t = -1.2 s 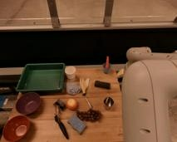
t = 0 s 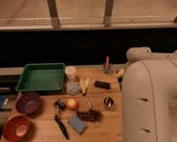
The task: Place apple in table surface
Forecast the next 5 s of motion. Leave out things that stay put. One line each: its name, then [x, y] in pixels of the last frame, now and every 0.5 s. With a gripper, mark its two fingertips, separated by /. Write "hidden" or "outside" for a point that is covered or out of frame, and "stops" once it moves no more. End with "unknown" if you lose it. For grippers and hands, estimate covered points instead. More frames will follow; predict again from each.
robot's right gripper: [118, 78]/[135, 79] [118, 78]/[135, 79] [118, 78]/[135, 79] [114, 79]/[131, 78] [95, 86]/[111, 80] [89, 92]/[104, 83] [88, 93]/[103, 84] [75, 96]/[88, 85] [67, 103]/[79, 90] [66, 104]/[77, 91] [63, 110]/[73, 97]

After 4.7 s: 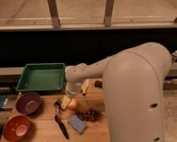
red and yellow apple: [72, 104] [71, 106] [71, 107] [70, 109] [71, 105] [72, 96] [72, 90] [72, 92] [69, 98] [71, 102] [72, 103]
robot's right gripper: [64, 108]/[74, 94] [63, 112]/[73, 98] [63, 113]/[71, 102] [67, 108]/[68, 106] [69, 104]/[70, 103] [71, 94]/[71, 93] [69, 87]/[70, 86] [69, 90]/[70, 89] [67, 96]/[68, 96] [69, 101]/[71, 99] [66, 105]/[75, 97]

